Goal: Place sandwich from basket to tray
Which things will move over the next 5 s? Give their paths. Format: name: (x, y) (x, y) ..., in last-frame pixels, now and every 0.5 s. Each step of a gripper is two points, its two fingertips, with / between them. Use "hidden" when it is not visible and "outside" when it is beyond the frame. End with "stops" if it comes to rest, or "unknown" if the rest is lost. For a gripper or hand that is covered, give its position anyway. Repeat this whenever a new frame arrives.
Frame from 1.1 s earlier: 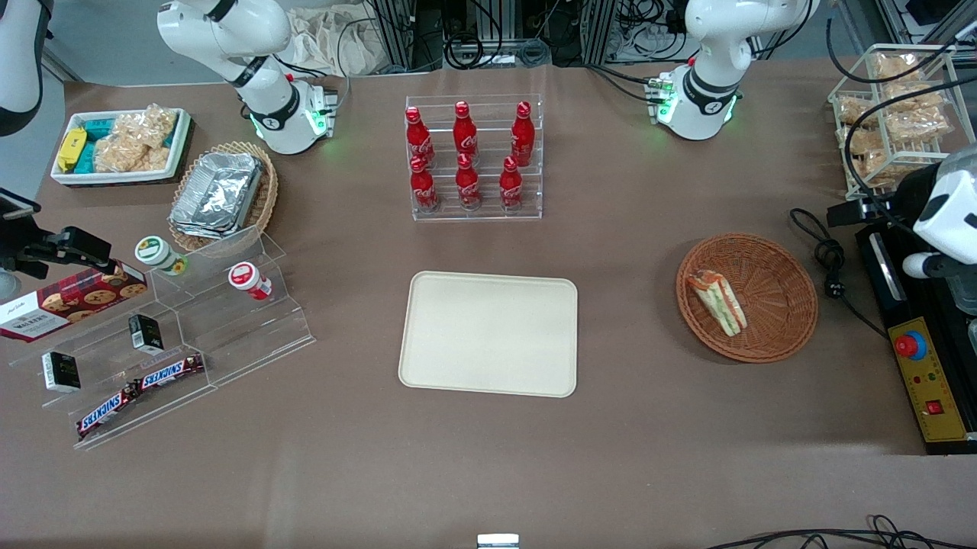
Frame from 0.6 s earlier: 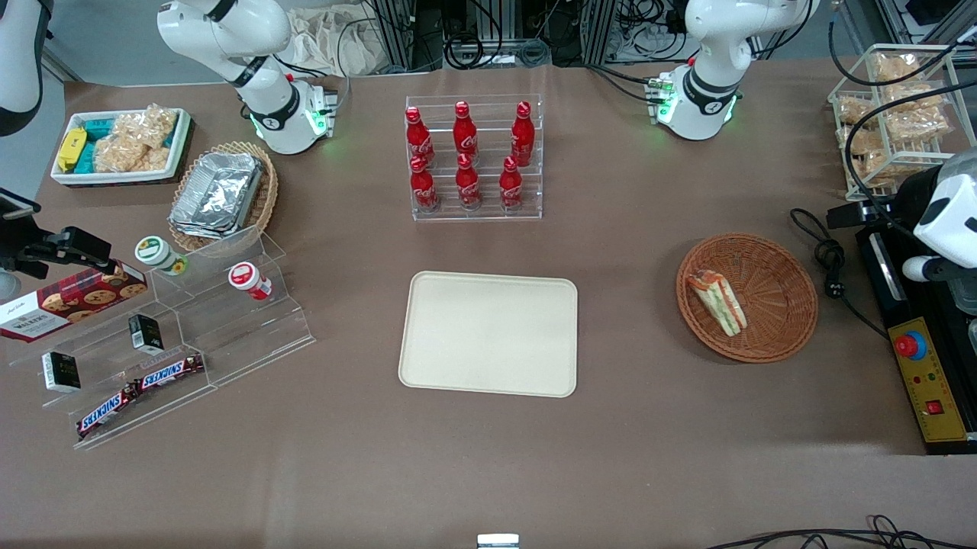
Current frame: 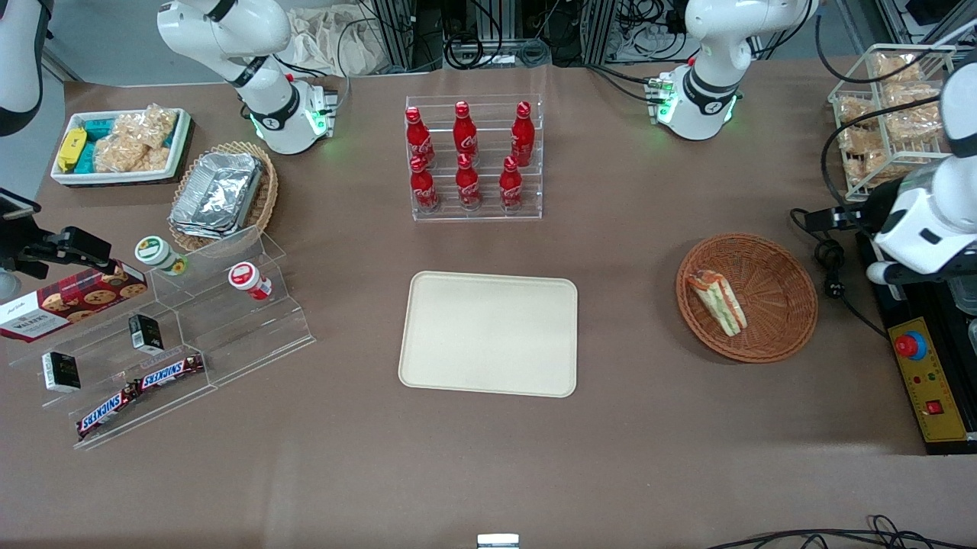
wrapped triangular sandwich: (718, 302) (718, 302) (718, 302) (718, 302) (718, 302) (719, 300) (737, 274) (675, 289) (592, 309) (561, 323) (560, 334)
gripper: (809, 226)/(865, 218) (767, 238)/(816, 231) (742, 287)/(781, 269) (715, 312)/(748, 291) (704, 308)/(735, 288) (709, 299)/(722, 291) (732, 270)/(740, 266) (670, 270)/(677, 268) (579, 291)/(586, 291) (552, 301)/(558, 302) (555, 317)/(562, 318)

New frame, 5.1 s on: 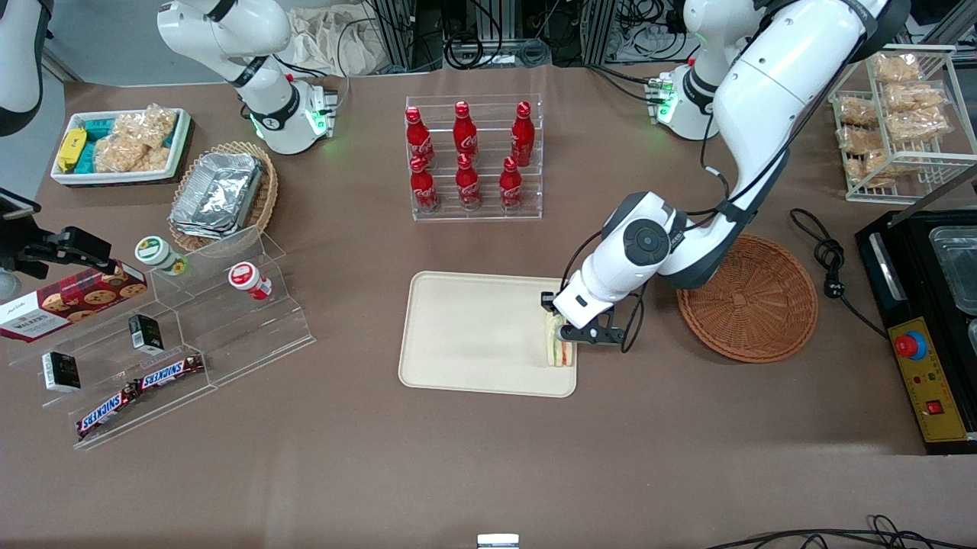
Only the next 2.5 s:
gripper: (554, 319)/(563, 319) (545, 318)/(571, 317) (576, 295)/(619, 291) (687, 258)/(737, 261) (765, 262)/(823, 262) (798, 268)/(858, 264)

